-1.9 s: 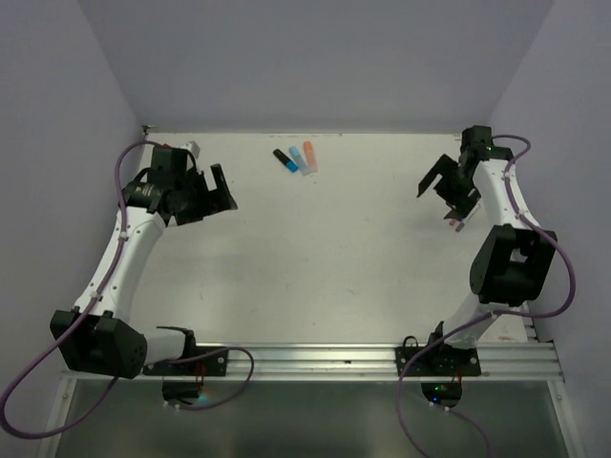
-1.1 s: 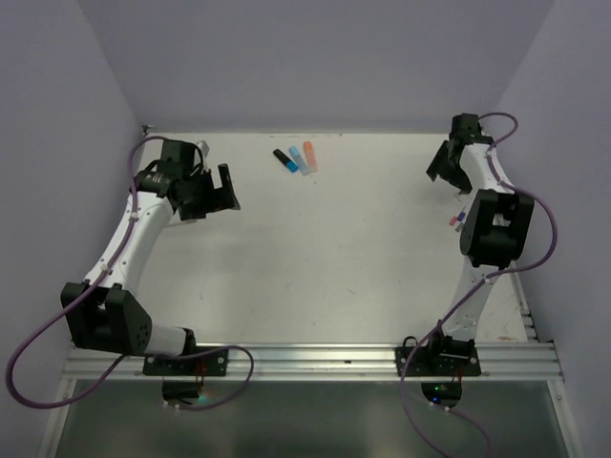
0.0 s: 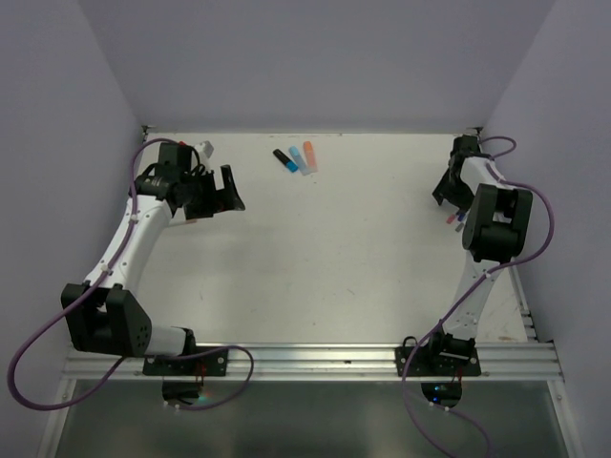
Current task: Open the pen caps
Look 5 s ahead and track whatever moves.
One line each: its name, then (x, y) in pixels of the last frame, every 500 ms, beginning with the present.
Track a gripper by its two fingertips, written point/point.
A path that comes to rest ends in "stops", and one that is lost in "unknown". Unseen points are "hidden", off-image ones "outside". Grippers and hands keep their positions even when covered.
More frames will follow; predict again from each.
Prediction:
white pen with pink tip: (461, 207) hidden hidden (299, 177) (286, 167) (280, 168) (285, 167) (288, 172) (303, 161) (347, 227) (374, 283)
pink pen cap: (451, 219) (440, 212) (414, 207) (304, 193) (289, 182) (284, 185) (283, 185) hidden (284, 200) hidden hidden
robot's left gripper: (214, 214)/(243, 207) (220, 212)/(245, 206) (239, 203)/(258, 199) (273, 192)/(283, 189) (282, 189)/(289, 184) (285, 186)/(290, 183) (286, 187)/(287, 187) (289, 197)/(289, 197) (287, 203)/(287, 203) (265, 242)/(266, 241) (255, 288)/(256, 288)
robot's right gripper: (442, 204)/(460, 213) (443, 207)/(447, 209) (415, 201)/(417, 202) (301, 185)/(302, 186) (286, 176)/(287, 177) (281, 177)/(282, 178) (279, 175)/(283, 179) (280, 179)/(281, 180) (297, 152)/(296, 154) (341, 221)/(344, 222) (371, 288)/(375, 289)

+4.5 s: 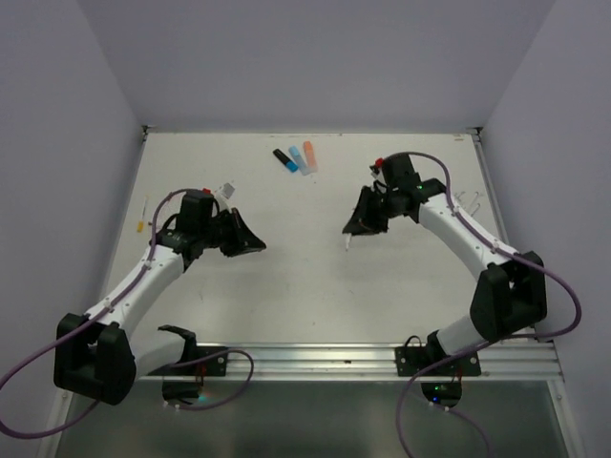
white pen with pink tip: (350, 233) (376, 288) (375, 294) stops
grey pen cap: hidden (459, 227) (459, 227) (459, 227) hidden (459, 227) (459, 227) (459, 227) (461, 227) (464, 229) (391, 208)
robot's left gripper: (263, 246)/(264, 246) (254, 289)/(255, 289) (254, 302)/(259, 300) (251, 301)/(262, 296) (239, 270)/(267, 260) (244, 270)/(272, 258) (239, 262)/(265, 254) (236, 260)/(262, 252) (237, 260)/(262, 252) (239, 259)/(262, 252) (257, 244)/(275, 237)
robot's right gripper: (346, 232)/(349, 233) (372, 289)/(375, 289) (372, 297)/(375, 297) (366, 299)/(379, 300) (359, 217)/(390, 225) (434, 192)/(460, 211) (462, 210)/(478, 223) (456, 222)/(467, 230) (460, 227)/(463, 229) (464, 232)/(466, 234) (398, 194)/(400, 195)

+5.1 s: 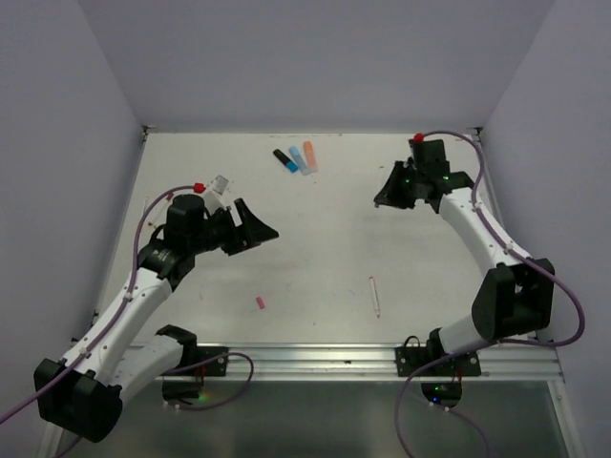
white pen with grey tip: hidden (298, 234) (288, 238) (285, 237) (285, 241) (285, 246) (291, 228) (294, 218) (291, 217) (292, 211) (309, 206)
grey pen cap: (377, 204) (315, 250) (298, 254) (294, 259) (294, 263) (295, 268) (296, 249) (294, 238) (291, 239) (292, 241) (283, 255)
robot's left gripper: (260, 241)/(277, 233) (276, 231)/(287, 221) (286, 230)/(290, 226) (291, 230)/(292, 229) (292, 232)/(293, 231) (279, 228)/(293, 214) (271, 241)/(286, 232) (284, 247)/(295, 241) (292, 243)/(297, 240) (298, 245)/(298, 245) (293, 244)/(293, 244)
robot's right gripper: (378, 199)/(381, 200) (310, 250)/(312, 250) (294, 251)/(295, 251) (290, 251)/(292, 253) (284, 246)/(286, 247) (285, 251)/(285, 251) (300, 237)/(300, 238) (291, 224)/(292, 224) (289, 225)/(290, 225) (288, 222)/(288, 223) (302, 205)/(303, 205)

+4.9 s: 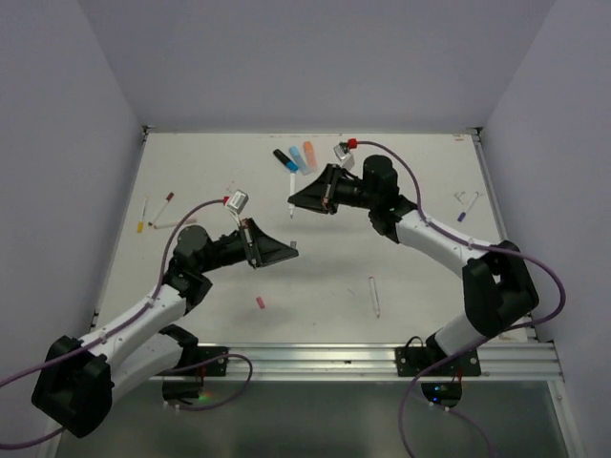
white pen with grey tip: (292, 195) (350, 235) (382, 256) (389, 268) (390, 277) (385, 287) (382, 295) stops
grey pen cap: (293, 247) (264, 271) hidden hidden hidden hidden (263, 300) stops
robot's left gripper: (297, 251)/(297, 251) (259, 287)/(260, 287) (253, 305)/(253, 304) (255, 306)/(259, 304) (258, 306)/(263, 303) (260, 302)/(266, 299) (257, 302)/(269, 295) (253, 292)/(267, 286) (257, 264)/(274, 260) (265, 264)/(283, 262) (269, 260)/(286, 260)
robot's right gripper: (290, 201)/(290, 201) (356, 250)/(358, 250) (384, 263)/(385, 264) (387, 274)/(388, 275) (389, 282)/(390, 283) (389, 292)/(390, 292) (382, 298)/(387, 299) (377, 291)/(388, 293) (398, 198)/(410, 204) (453, 200)/(463, 208) (455, 212)/(465, 219)

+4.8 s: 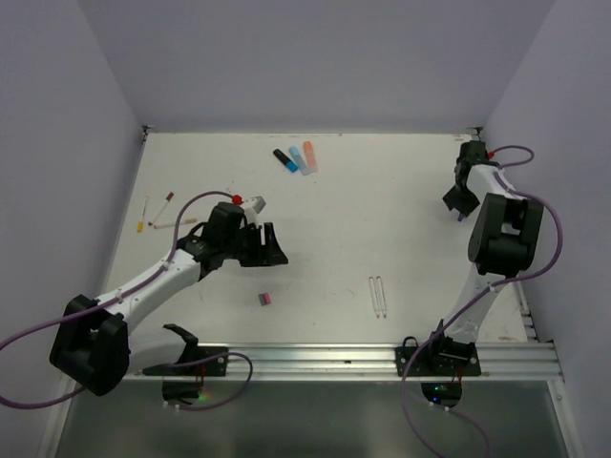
white pen with blue tip: hidden (471, 203) hidden hidden hidden (348, 225) (339, 228) (339, 228) (339, 228) (335, 226) (330, 222)
blue pen cap: (461, 217) (461, 217) (452, 222) (443, 227) (390, 229) (349, 244) (340, 247) (339, 248) (338, 251) (335, 249) (331, 247)
robot's left gripper: (270, 261)/(287, 260) (265, 261)/(282, 259) (265, 262)/(281, 260) (266, 262)/(281, 260) (298, 258)/(309, 257) (326, 259)/(334, 258) (339, 255)/(347, 253) (343, 254)/(348, 253) (345, 256)/(345, 256) (343, 258)/(343, 258) (340, 251)/(340, 251)
robot's right gripper: (453, 209)/(462, 216) (461, 211)/(471, 218) (461, 211)/(462, 212) (448, 222)/(450, 224) (381, 222)/(383, 223) (347, 239)/(349, 240) (338, 239)/(339, 240) (337, 242)/(339, 243) (336, 241)/(339, 244) (332, 243)/(333, 244) (328, 234)/(328, 235)

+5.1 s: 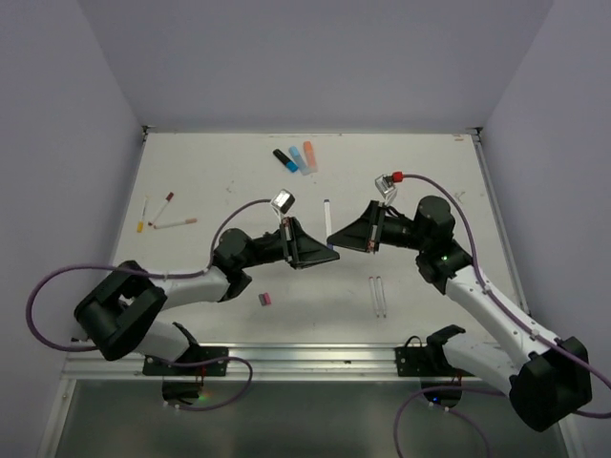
white pen with blue tip: (328, 221) (334, 235) (337, 246) (344, 240) (355, 230) (369, 222) (385, 233) (395, 258) (397, 258) (399, 260) (411, 279)
blue pen cap: (330, 247) (327, 260) (329, 269) (337, 263) (331, 259) (312, 261) (299, 261) hidden hidden (259, 310) (259, 310)
robot's left gripper: (339, 256)/(338, 256) (326, 278)/(326, 278) (330, 281)/(331, 281) (344, 268)/(344, 268) (340, 262)/(340, 262) (328, 268)/(328, 268) (275, 284)/(276, 284) (255, 303)/(256, 303) (254, 308)/(256, 307) (253, 308)/(262, 305) (249, 306)/(264, 301)
robot's right gripper: (330, 237)/(330, 237) (361, 218)/(361, 218) (345, 224)/(350, 227) (337, 235)/(341, 237) (331, 225)/(332, 226) (357, 193)/(357, 194) (383, 245)/(386, 247) (389, 254)/(392, 255) (390, 253)/(393, 254) (391, 255)/(395, 256) (404, 277)/(408, 278)

